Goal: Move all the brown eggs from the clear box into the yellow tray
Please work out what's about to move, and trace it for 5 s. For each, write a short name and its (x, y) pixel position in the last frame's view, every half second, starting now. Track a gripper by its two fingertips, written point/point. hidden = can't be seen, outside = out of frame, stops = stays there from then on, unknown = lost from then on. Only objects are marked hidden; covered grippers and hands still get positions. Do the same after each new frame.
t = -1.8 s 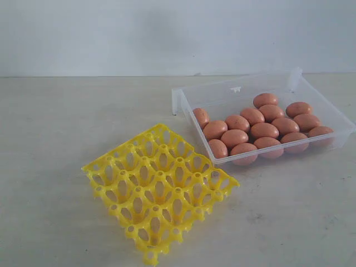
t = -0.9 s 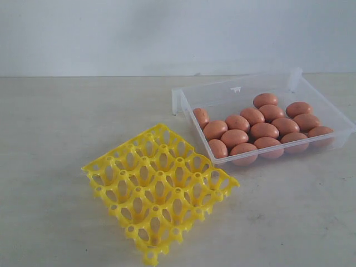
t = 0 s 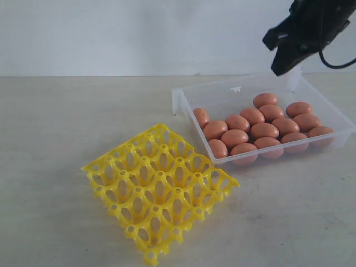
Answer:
brown egg: (271, 113) (271, 113) (271, 113) (269, 114) (268, 114) (273, 84) (255, 53) (190, 16) (107, 68) (87, 131) (98, 149)
brown egg: (265, 101) (265, 101) (265, 101) (263, 97) (265, 99) (268, 104) (272, 112) (274, 115) hidden hidden hidden
brown egg: (252, 117) (252, 117) (252, 117) (248, 116) (244, 114) (246, 114) (246, 115) (245, 115) hidden hidden hidden
robot's right gripper: (276, 70)/(277, 70) (269, 110)/(282, 99) (262, 112)/(274, 99) (259, 121)/(270, 108) (257, 124)/(268, 114) (259, 88)/(274, 80) (235, 42)/(255, 39) outside (52, 50)/(70, 58) (73, 136)/(89, 133) (93, 180)/(107, 166)

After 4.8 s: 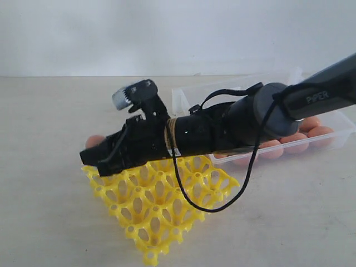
brown egg: (97, 149) (99, 150) (101, 154) (102, 161) hidden hidden (103, 175) stops
robot's right gripper: (83, 155)/(100, 145) (90, 163)/(106, 149) (89, 159)/(105, 147) (91, 171)/(106, 156) (85, 177)/(103, 158) (80, 150)/(99, 130) (174, 97)/(196, 77) (293, 119)/(317, 99) (261, 129)/(284, 117) (247, 128)/(262, 112) (254, 135)/(267, 126)

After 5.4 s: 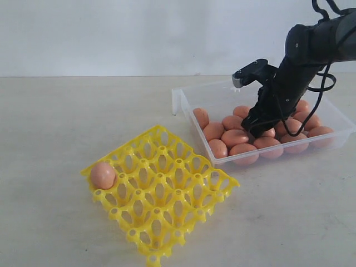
brown egg: (263, 131) (260, 102) (228, 63) (160, 85) (92, 106) (111, 124) (125, 141) (122, 148) (124, 155) stops
robot's right gripper: (254, 134)/(267, 125) (249, 98)/(267, 93) (215, 70)/(239, 67) (118, 52)/(131, 65) (87, 101)/(100, 103) (106, 128)/(121, 122) (119, 148)/(133, 138) (116, 151)/(130, 141) (119, 159)/(132, 150) stops

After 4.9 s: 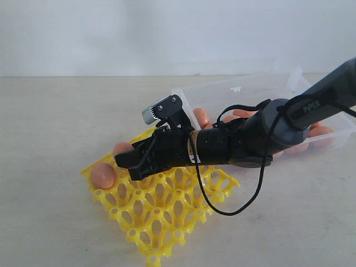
brown egg: (268, 147) (268, 147) (268, 147) (268, 147) (268, 147) (268, 147) (268, 147) (269, 148) (273, 129) (277, 106) (267, 67)
robot's right gripper: (119, 159)/(132, 149) (114, 163)/(135, 147) (108, 134)/(132, 118) (269, 78)/(306, 53) (264, 117)/(282, 98) (255, 115)/(269, 97) (257, 131)/(272, 122) (257, 145)/(270, 134) (255, 153)/(266, 143) (256, 129)/(269, 120) (255, 59)/(275, 56)

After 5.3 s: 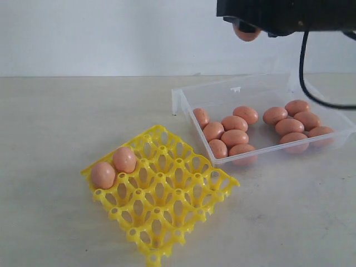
brown egg: (247, 28) (186, 39) (135, 62) (138, 103) (143, 125) (144, 135) (144, 138) hidden (144, 147) stops
robot's right gripper: (225, 10)/(250, 9) (170, 13)/(192, 26) (122, 40)/(132, 54) (134, 100)/(149, 97) (131, 120)/(145, 110) (133, 147)/(146, 138) (131, 141)/(144, 132) (131, 141)/(145, 133) (127, 143)/(148, 130) (120, 98)/(145, 85) (211, 54)/(245, 37)

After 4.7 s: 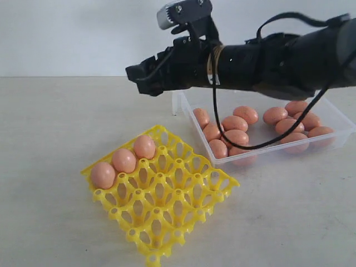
brown egg: (289, 128) (289, 128) (289, 128) (289, 128) (289, 128) (288, 128) (281, 121) (283, 80) (249, 37) (198, 22) (144, 40)
brown egg: (275, 116) (275, 116) (275, 116) hidden hidden (274, 116) hidden (277, 131) stops
robot's right gripper: (129, 73)/(157, 60) (272, 74)/(308, 53) (282, 124)/(312, 103) (274, 123)/(296, 102) (273, 136)/(293, 117) (278, 135)/(295, 121) (270, 126)/(290, 115) (258, 83)/(284, 85) outside/(239, 16) outside/(206, 13) (135, 22)/(150, 33)

